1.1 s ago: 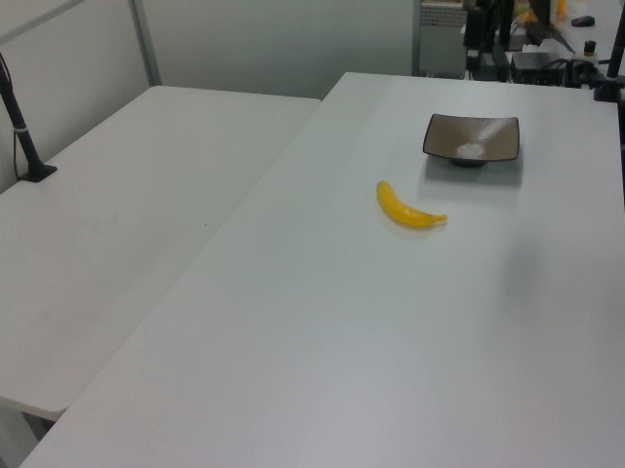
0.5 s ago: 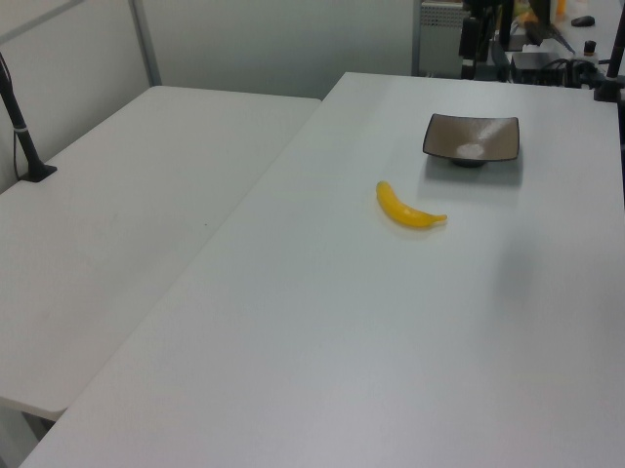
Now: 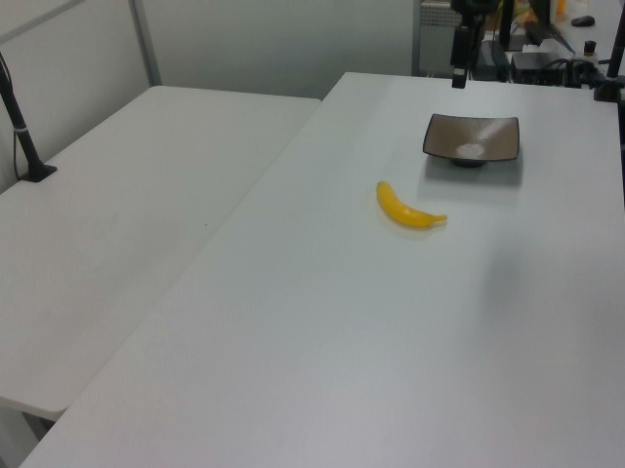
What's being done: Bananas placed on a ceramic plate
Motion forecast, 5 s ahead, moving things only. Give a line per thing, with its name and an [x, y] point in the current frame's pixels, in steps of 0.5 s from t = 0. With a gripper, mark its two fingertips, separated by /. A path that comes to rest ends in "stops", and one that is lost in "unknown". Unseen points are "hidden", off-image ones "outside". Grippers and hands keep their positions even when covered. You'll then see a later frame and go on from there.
yellow banana: [404, 210] [404, 210] [404, 210] [404, 210] [404, 210] [404, 210] [397, 207] [396, 197] [404, 150] [438, 84] [468, 52]
gripper: [469, 69]/[458, 87] [432, 96]/[417, 113] [404, 134]/[388, 152] [396, 166]/[381, 185] [405, 190]/[387, 209] [404, 201]/[385, 220] [400, 209]/[390, 219] [398, 210]/[390, 217] [404, 153]/[397, 160] [443, 88]/[438, 95] [478, 53]/[477, 60]

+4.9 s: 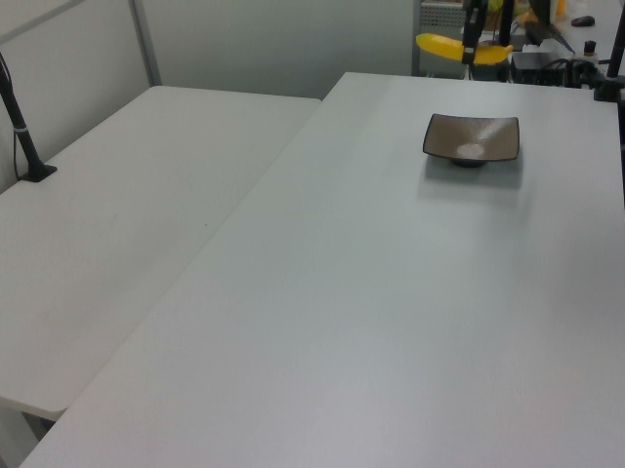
yellow banana: [462, 52] [481, 52] [491, 80] [479, 115] [472, 128] [472, 136] [472, 142] [464, 144] stops
gripper: [470, 57]/[468, 63] [492, 58]/[492, 64] [500, 86]/[499, 92] [487, 122]/[486, 128] [480, 134]/[479, 139] [479, 140]/[478, 146] [480, 137]/[478, 147] [480, 129]/[477, 144] [492, 58]/[489, 72] [512, 17]/[502, 28] [482, 44]/[471, 58]

